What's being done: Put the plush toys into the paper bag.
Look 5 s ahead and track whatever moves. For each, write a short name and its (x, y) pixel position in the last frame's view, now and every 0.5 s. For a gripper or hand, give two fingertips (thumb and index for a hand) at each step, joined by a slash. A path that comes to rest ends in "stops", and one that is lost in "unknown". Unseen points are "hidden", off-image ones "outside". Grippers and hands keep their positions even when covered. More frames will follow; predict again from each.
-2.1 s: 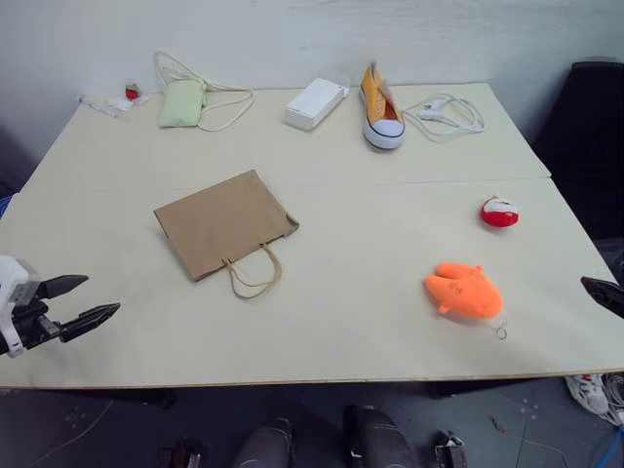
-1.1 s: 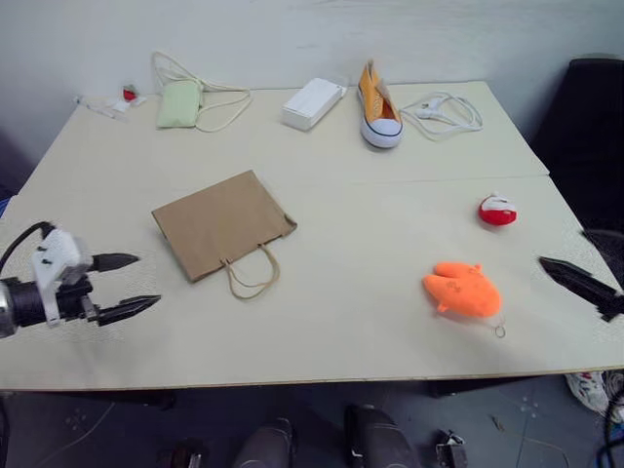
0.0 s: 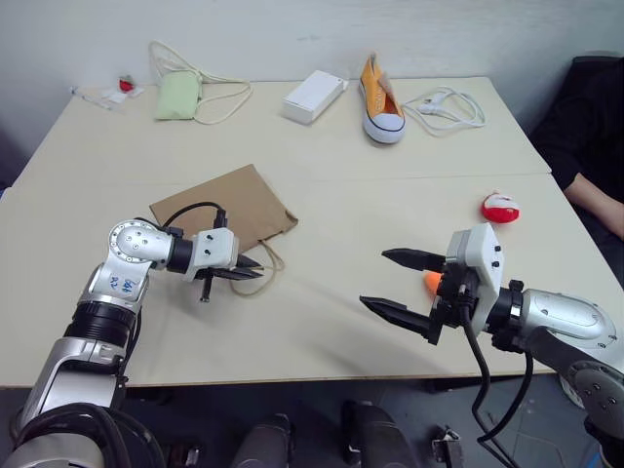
brown paper bag: (225, 219) (251, 238) (278, 254) (280, 254) (279, 253) (275, 251) (280, 251) (283, 249) (285, 247) (282, 244) (277, 240)
orange plush toy: (463, 290) (463, 289) (461, 285) (459, 284) (455, 282) (455, 282) (455, 282) (459, 284) (458, 281) (402, 261) (321, 242)
red and white plush toy: (500, 208) (499, 207) (496, 206) (493, 205) (486, 202) (483, 201) (486, 202) (493, 205) (498, 207) stops
left gripper: (261, 265)/(263, 275) (304, 222)/(303, 226) (343, 213)/(343, 217) (346, 206)/(346, 211) (339, 198)/(338, 204) (331, 183)/(330, 189) (322, 194)/(321, 200) (323, 200)/(322, 205) (327, 199)/(326, 204) (329, 196)/(328, 201) (333, 194)/(333, 199)
right gripper: (381, 254)/(359, 298) (379, 248)/(363, 274) (334, 252)/(333, 256) (296, 269)/(296, 276) (286, 265)/(286, 282) (278, 252)/(276, 283) (331, 250)/(330, 264) (432, 266)/(411, 279) (484, 282)/(454, 299) (417, 265)/(405, 275) (336, 241)/(326, 255)
human hand: outside (596, 245)/(604, 259) (594, 243)/(603, 258) (591, 241)/(604, 257) (589, 235)/(608, 248) (591, 231)/(616, 243) (595, 230)/(619, 240) outside outside outside outside

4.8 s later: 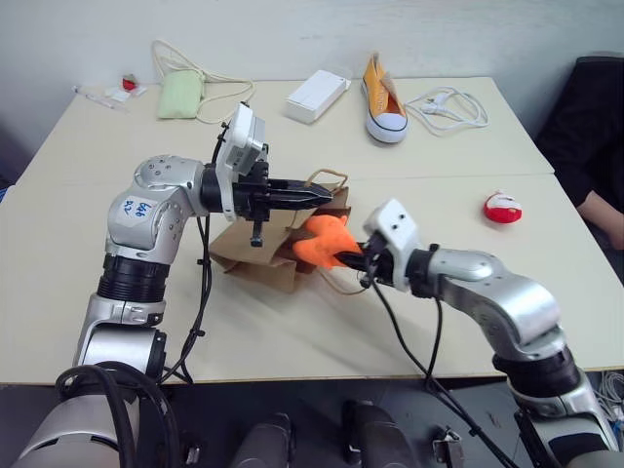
brown paper bag: (279, 239) (275, 243) (271, 247) (267, 251) (266, 250) (264, 250) (261, 251) (261, 251) (258, 248) (259, 262) (271, 260)
orange plush toy: (326, 243) (314, 240) (302, 238) (293, 243) (288, 243) (286, 243) (284, 244) (284, 244) (286, 242) (277, 243) (294, 239)
red and white plush toy: (502, 208) (495, 205) (488, 202) (487, 201) (492, 202) (487, 201) (483, 200) (462, 186) (314, 216) (282, 209) (289, 248)
left gripper: (332, 194)/(332, 199) (335, 195)/(334, 200) (337, 196)/(337, 201) (325, 194)/(324, 199) (313, 190)/(312, 195) (312, 190)/(311, 195) (310, 189)/(309, 194) (312, 186)/(311, 191) (321, 182)/(321, 187) (322, 181)/(321, 186) (343, 172)/(343, 177)
right gripper: (343, 245)/(334, 255) (325, 235)/(314, 253) (307, 225)/(293, 251) (371, 214)/(346, 240) (514, 213)/(473, 223) (503, 204)/(473, 214) (491, 195)/(473, 204) (472, 187)/(460, 196) (327, 218)/(321, 229) (290, 206)/(283, 214) (294, 241)/(290, 252)

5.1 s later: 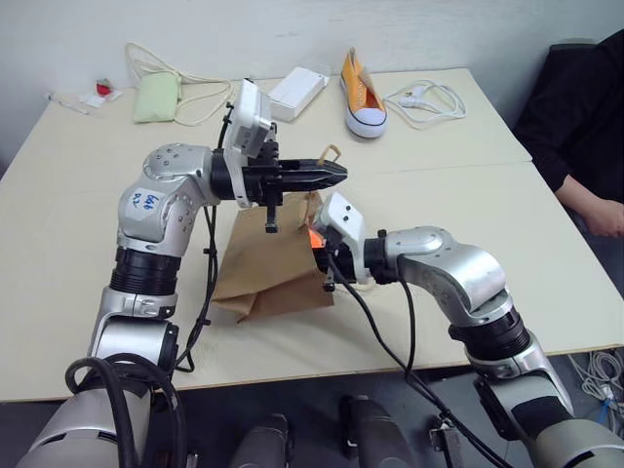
brown paper bag: (273, 259) (273, 232) (284, 244) (287, 244) (308, 234) (329, 224) (346, 222) (358, 220) (361, 220) (361, 220) (353, 215)
orange plush toy: (297, 238) (304, 226) (305, 235) (307, 235) (327, 223) (346, 210) (360, 209) (374, 214) (375, 214) (375, 214) (366, 209)
red and white plush toy: (291, 256) (279, 236) (287, 254) (289, 253) (308, 247) (327, 241) (339, 236) (353, 240) (354, 239) (354, 239) (345, 235)
left gripper: (347, 171)/(347, 175) (349, 181)/(349, 186) (332, 191)/(332, 196) (337, 191)/(336, 196) (340, 175)/(339, 180) (343, 158)/(343, 163) (346, 154)/(347, 159) (326, 149)/(335, 169) (278, 175)/(289, 214) (316, 208)/(326, 245) (320, 217)/(340, 257)
right gripper: (295, 249)/(292, 259) (285, 229)/(277, 241) (341, 218)/(318, 253) (354, 295)/(352, 298) (381, 242)/(379, 246) (408, 188)/(406, 193) (405, 176)/(402, 182) (424, 173)/(399, 193) (464, 212)/(433, 249) (378, 246)/(374, 252) (348, 240)/(346, 244)
human hand: (593, 230)/(617, 236) (596, 231)/(619, 238) (600, 234)/(620, 241) (604, 238)/(621, 244) outside outside outside outside outside outside outside

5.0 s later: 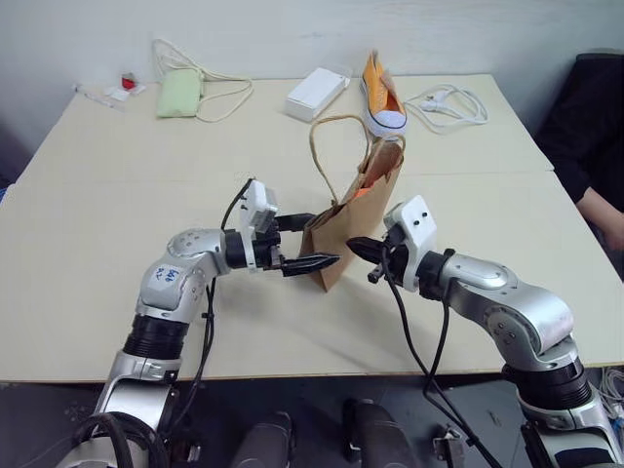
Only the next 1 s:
brown paper bag: (353, 215) (354, 216) (378, 216)
orange plush toy: (366, 209) (368, 209) (392, 209)
left gripper: (320, 217)/(340, 257) (333, 228)/(339, 234) (340, 219)/(343, 225)
right gripper: (348, 240)/(346, 244) (353, 248)/(351, 252) (445, 292)/(439, 304)

